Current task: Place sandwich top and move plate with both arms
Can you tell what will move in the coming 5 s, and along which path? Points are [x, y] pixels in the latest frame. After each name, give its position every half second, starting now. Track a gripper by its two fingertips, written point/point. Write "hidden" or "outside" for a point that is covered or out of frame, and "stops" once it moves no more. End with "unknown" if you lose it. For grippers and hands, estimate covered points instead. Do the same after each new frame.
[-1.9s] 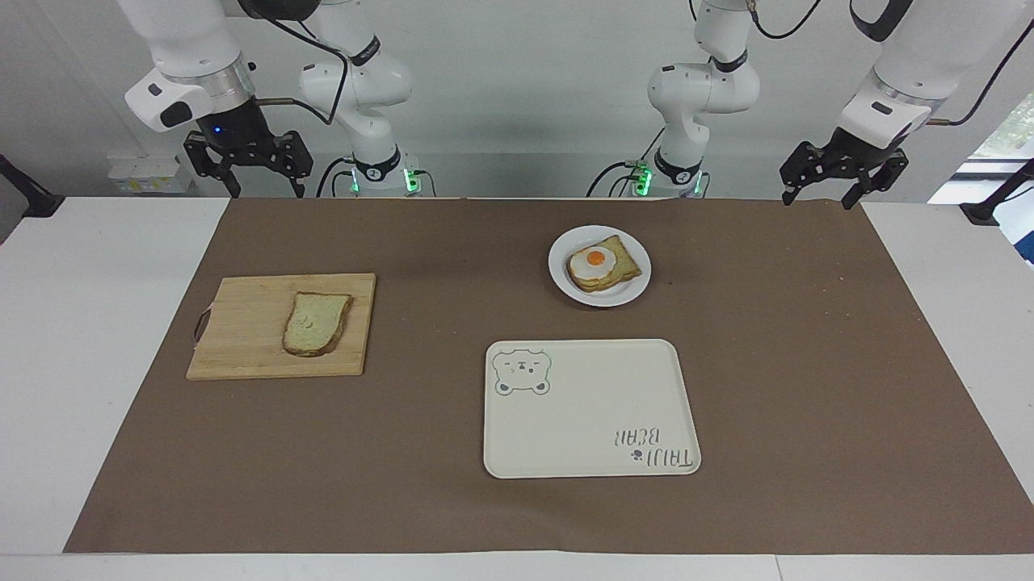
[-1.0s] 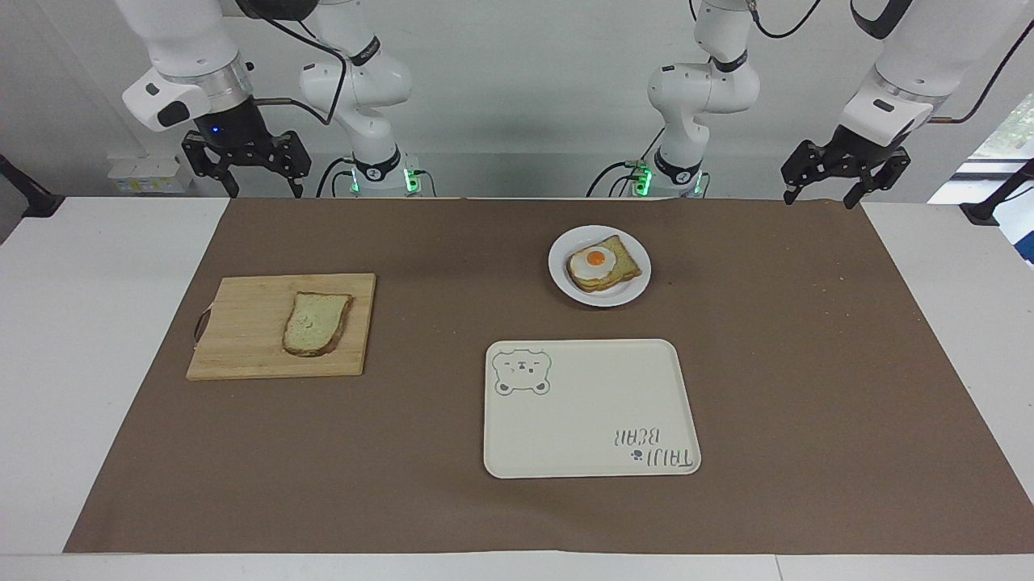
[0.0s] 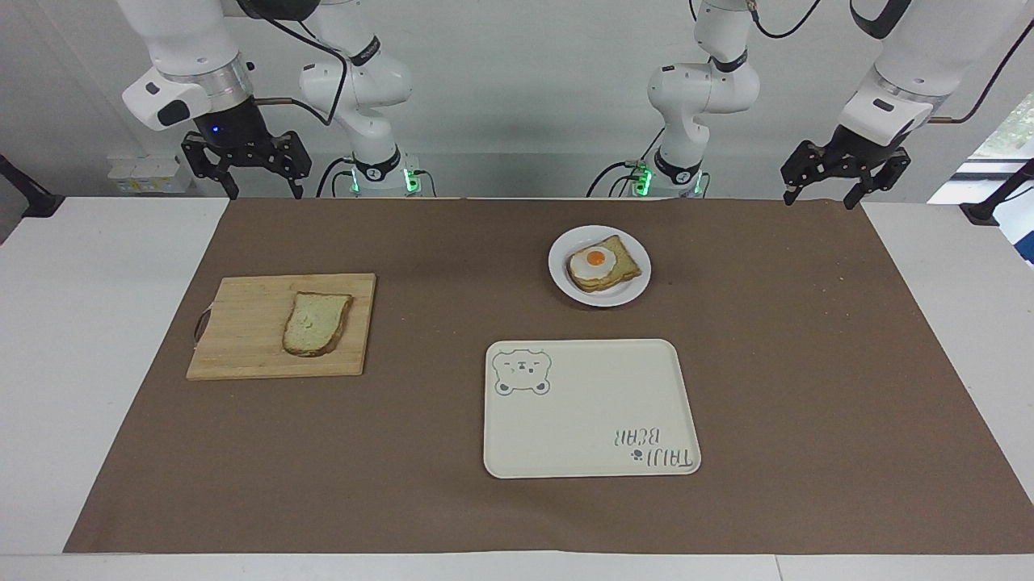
robot's right gripper: [237, 195]/[297, 195] [241, 201]/[300, 199] [244, 223]/[302, 222] [243, 261]/[296, 259] [244, 318]/[293, 314] [252, 349]/[297, 344] [268, 348]/[307, 342] [275, 346]/[309, 340] [288, 345]/[300, 343] [292, 344]/[298, 343] [287, 333]/[293, 332]

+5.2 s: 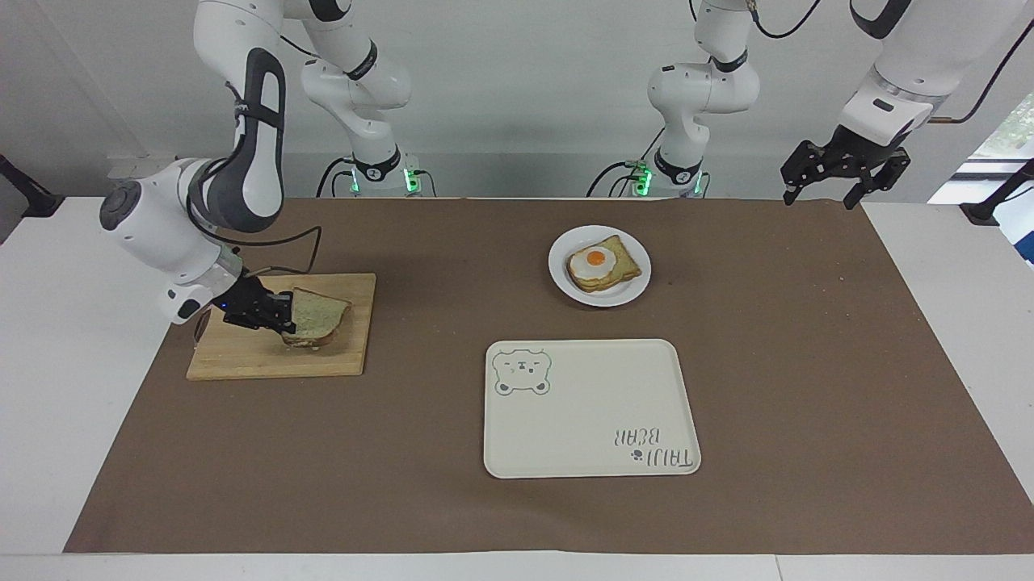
plain bread slice: [315, 315] [346, 271] [430, 259] [509, 251] [566, 245] [603, 248] [607, 258] [609, 266] [606, 271] stops
robot's left gripper: [790, 201]/[846, 204] [790, 201]/[846, 204] [790, 201]/[846, 204] [790, 201]/[846, 204] [790, 201]/[846, 204] [790, 201]/[846, 204] [789, 201]/[845, 204] [787, 201]/[843, 204] [784, 201]/[840, 205] [779, 201]/[834, 205] [734, 211]/[781, 221]
robot's right gripper: [287, 322]/[293, 320] [319, 286]/[325, 285] [405, 274]/[411, 272] [484, 265]/[491, 263] [544, 256]/[551, 254] [590, 258]/[596, 256] [589, 270]/[595, 268] [589, 282]/[595, 280] [583, 289]/[593, 286] [558, 308]/[599, 296] [504, 315]/[550, 307]

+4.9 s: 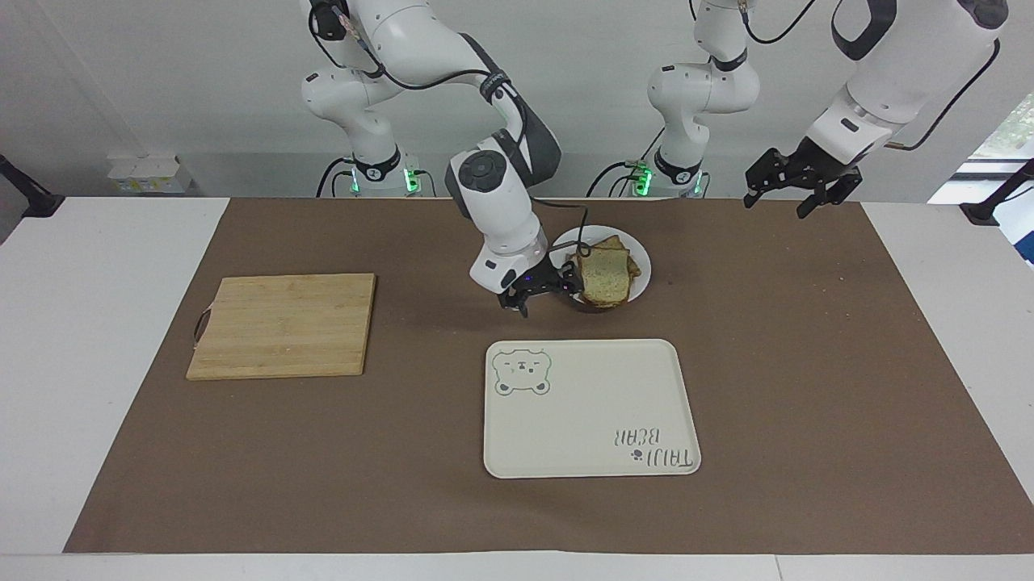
plain bread slice: [604, 276] [604, 276] [604, 276] [604, 276] [604, 276] [600, 276] [593, 276] [606, 275] [632, 312] [631, 376] [612, 419]
round white plate: [599, 266] [599, 266] [599, 266] [599, 266] [599, 266] [595, 265] [588, 265] [601, 263] [625, 301] [622, 364] [603, 403]
bread slice with fried egg: [603, 265] [603, 265] [603, 265] [603, 265] [603, 265] [599, 263] [591, 261] [606, 258] [628, 296] [625, 358] [608, 397]
robot's left gripper: [749, 205]/[798, 214] [694, 232]/[730, 242] [656, 251]/[685, 262] [645, 256]/[669, 267] [641, 261]/[656, 267] [635, 261]/[642, 264] [631, 257]/[632, 258] [646, 250]/[647, 251] [675, 284]/[675, 285] [671, 346]/[672, 346] [650, 387]/[651, 387]
robot's right gripper: [526, 314]/[570, 305] [429, 311]/[477, 309] [376, 297]/[428, 296] [318, 252]/[372, 255] [273, 220]/[329, 226] [241, 187]/[298, 193] [250, 190]/[308, 191] [245, 192]/[305, 194] [237, 184]/[297, 186] [242, 183]/[302, 185] [248, 180]/[307, 181]

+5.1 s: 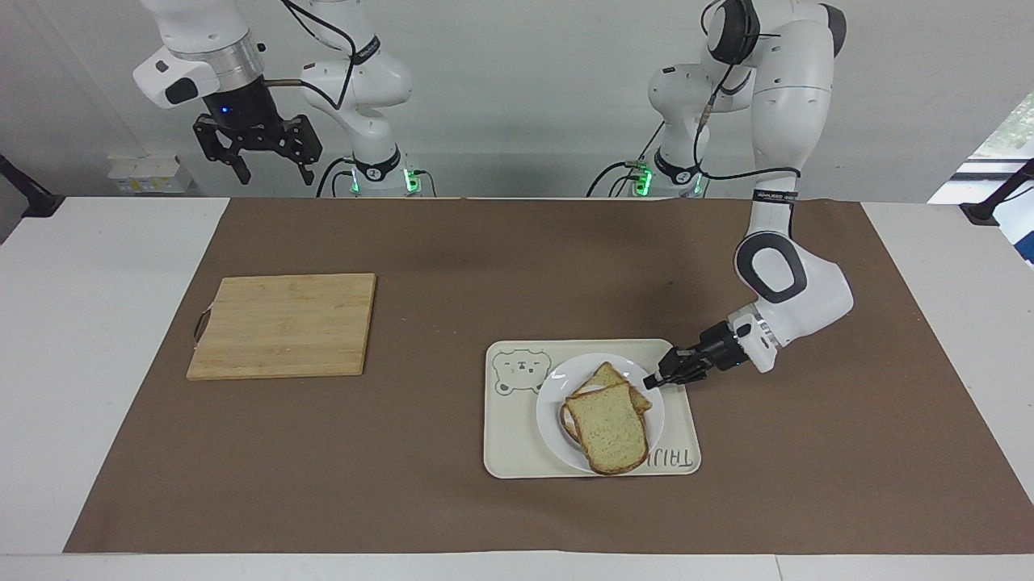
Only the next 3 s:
robot's left gripper: [648, 387]/[650, 388] [660, 379]/[684, 389] [747, 346]/[790, 358] [811, 254]/[869, 263] [813, 191]/[873, 197] stops

